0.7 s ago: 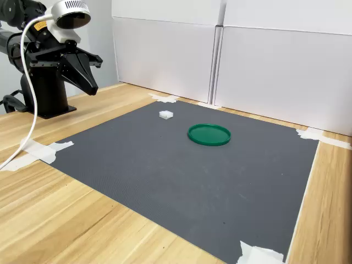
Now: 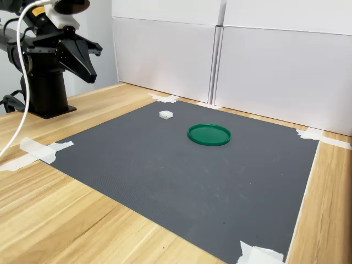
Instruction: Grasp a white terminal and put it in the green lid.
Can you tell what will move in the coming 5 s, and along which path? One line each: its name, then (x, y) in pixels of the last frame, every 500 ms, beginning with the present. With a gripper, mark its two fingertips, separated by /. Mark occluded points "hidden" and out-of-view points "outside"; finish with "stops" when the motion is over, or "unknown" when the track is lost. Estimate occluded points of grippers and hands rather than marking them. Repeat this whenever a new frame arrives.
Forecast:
white terminal: (166, 115) (166, 115) (166, 115) (166, 115) (166, 115) (166, 115) (166, 115) (166, 115) (168, 111) (178, 94) (189, 77)
gripper: (92, 79)/(92, 79) (114, 63)/(114, 63) (154, 69)/(154, 69) (172, 70)/(172, 70) (176, 69)/(178, 68) (160, 79)/(179, 81) (156, 90)/(177, 96) (152, 103)/(174, 109) (155, 111)/(175, 118) (161, 113)/(170, 116) (186, 77)/(196, 78)

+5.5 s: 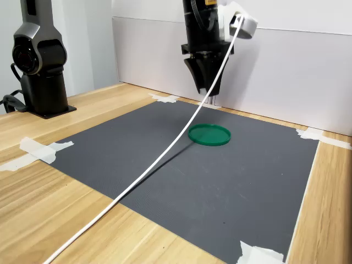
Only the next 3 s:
white terminal: (207, 92) (206, 124) (206, 132) stops
gripper: (203, 92)/(212, 95) (202, 122)/(212, 126) (197, 123)/(215, 132) (230, 45)/(239, 41) outside (102, 2)/(102, 2) (95, 40)/(95, 40)

